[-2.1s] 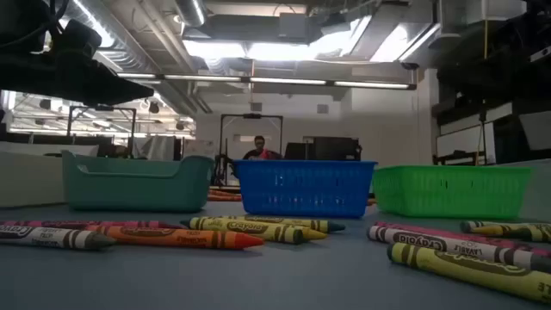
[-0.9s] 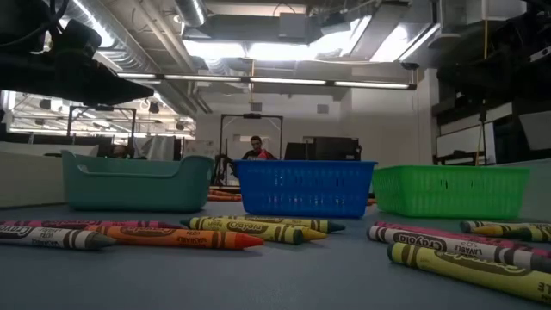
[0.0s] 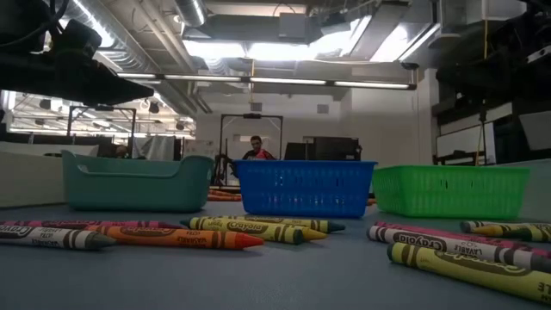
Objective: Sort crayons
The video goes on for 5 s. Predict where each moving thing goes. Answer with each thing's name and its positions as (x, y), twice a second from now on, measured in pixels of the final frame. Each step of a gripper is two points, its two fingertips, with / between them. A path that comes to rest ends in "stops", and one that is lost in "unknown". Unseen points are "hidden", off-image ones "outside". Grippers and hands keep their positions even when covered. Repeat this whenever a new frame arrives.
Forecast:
robot's left gripper: (154, 92)/(154, 92) (154, 92)/(154, 92) (155, 89)/(154, 89) (156, 80)/(155, 80) stops
robot's right gripper: (438, 73)/(438, 73) (431, 74)/(430, 75) (425, 63)/(424, 77) (412, 84)/(416, 95) (395, 105)/(405, 110) (387, 160)/(397, 164) (391, 189)/(400, 191) (389, 200)/(397, 201) (389, 204)/(395, 204) stops

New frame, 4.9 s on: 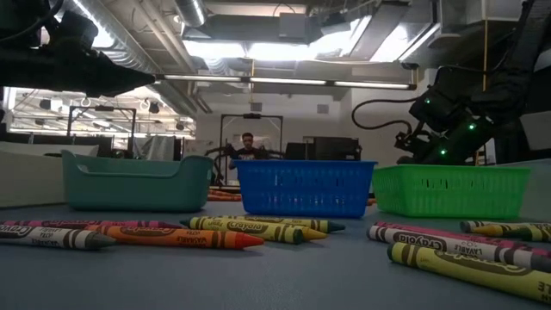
orange crayon: (387, 201) hidden (385, 110) (406, 82) (458, 80) (517, 85) (536, 104) hidden hidden hidden hidden
robot's left gripper: (156, 79)/(155, 78) (156, 79)/(155, 78) (156, 79)/(155, 78) (156, 79)/(155, 78) (156, 79)/(155, 78) (156, 79)/(155, 78) (156, 79)/(155, 78) (156, 79)/(155, 78) (154, 57)/(154, 56) (168, 51)/(168, 43) (226, 79)/(229, 74)
robot's right gripper: (392, 205)/(393, 205) (382, 177)/(382, 178) (390, 115)/(390, 117) (416, 76)/(416, 78) (481, 71)/(481, 73) (535, 79)/(535, 80) outside outside (466, 93)/(470, 104) (412, 87)/(413, 96) (401, 109)/(403, 117)

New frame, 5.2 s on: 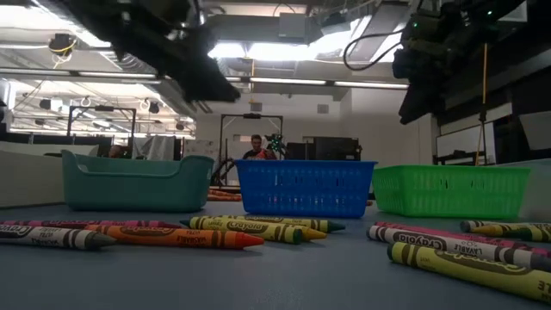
orange crayon: (222, 193) (222, 193) (222, 193) (222, 193) (222, 193) (223, 195) (225, 195) (240, 178) (277, 129) (317, 76) (321, 65)
robot's left gripper: (239, 105)/(241, 101) (233, 166)/(236, 164) (226, 193)/(228, 193) (224, 194)/(226, 194) (218, 202)/(220, 203) (218, 205)/(219, 205) (219, 205)/(219, 205) (249, 181)/(249, 181) (294, 131)/(294, 130) (323, 65)/(323, 64) (325, 57)/(326, 57)
robot's right gripper: (400, 114)/(402, 121) (400, 114)/(403, 122) (400, 114)/(403, 122) (400, 114)/(403, 122) (401, 114)/(403, 122) (401, 114)/(403, 122) (398, 113)/(400, 120) (395, 111)/(397, 119) (362, 86)/(363, 93) (340, 57)/(338, 66) (321, 44)/(320, 52)

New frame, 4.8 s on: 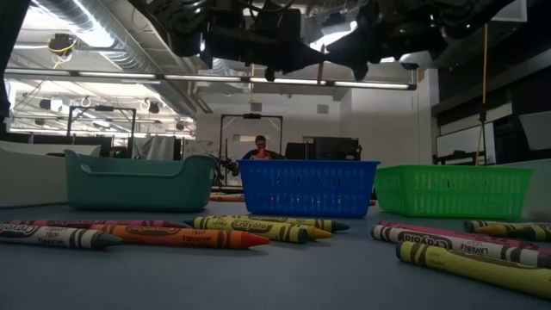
orange crayon: (321, 65) (322, 65) (325, 59) (327, 52) (329, 48) (328, 49) (363, 69) (443, 98) (501, 99) hidden hidden
robot's left gripper: (325, 57)/(325, 57) (326, 59)/(326, 59) (328, 54)/(328, 54) (331, 43)/(331, 43) (332, 43)/(332, 42) (331, 43)/(332, 43) (329, 67)/(332, 63) (320, 96)/(324, 92) (320, 97)/(324, 92) (316, 105)/(320, 101) (298, 129)/(302, 127)
robot's right gripper: (324, 43)/(322, 51) (323, 51)/(322, 59) (329, 74)/(329, 81) (328, 58)/(326, 67) (326, 49)/(323, 57) (325, 53)/(324, 53) (345, 75)/(345, 76) (473, 98)/(473, 102) outside outside outside

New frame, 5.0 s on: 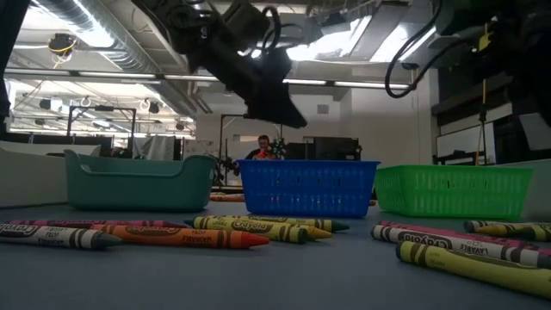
orange crayon: (228, 198) (228, 198) (228, 198) (228, 198) (228, 198) (242, 183) (277, 144) (312, 105) (329, 81) (333, 72) (335, 70)
robot's left gripper: (298, 129)/(302, 127) (252, 167)/(255, 166) (224, 191)/(226, 192) (221, 199)/(223, 200) (222, 200)/(222, 200) (224, 199)/(224, 199) (258, 169)/(258, 169) (310, 107)/(311, 107) (326, 83)/(327, 82) (332, 73)/(332, 72) (332, 72)/(333, 71)
robot's right gripper: outside outside/(549, 125) (501, 108)/(498, 120) (435, 87)/(431, 101) (412, 73)/(407, 87) (405, 79)/(402, 91) (388, 81)/(388, 90) (345, 71)/(350, 78) (336, 60)/(343, 68) (335, 59)/(342, 66) (333, 54)/(337, 59)

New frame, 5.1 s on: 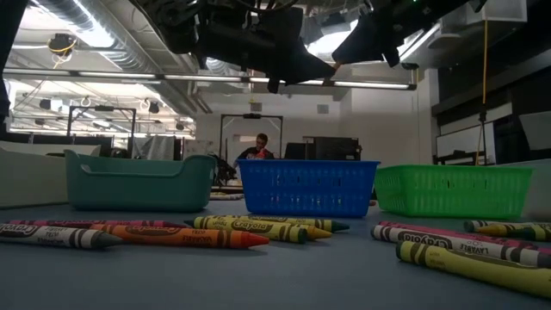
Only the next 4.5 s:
orange crayon: (335, 70) (339, 77) (360, 88) (440, 110) (519, 111) (518, 142) hidden hidden hidden hidden
robot's left gripper: (332, 72)/(333, 71) (332, 73)/(332, 73) (325, 93)/(325, 93) (311, 114)/(311, 114) (303, 120)/(303, 120) (300, 122)/(302, 122) (285, 125)/(291, 125) (238, 167)/(243, 166) (220, 177)/(223, 177) (206, 190)/(209, 191)
robot's right gripper: (333, 54)/(336, 58) (335, 57)/(336, 59) (347, 74)/(348, 75) (430, 97)/(430, 99) (512, 106)/(512, 108) (517, 103)/(516, 107) (492, 112)/(493, 114) (465, 112)/(467, 114) (460, 111)/(462, 113) (460, 111)/(462, 113)

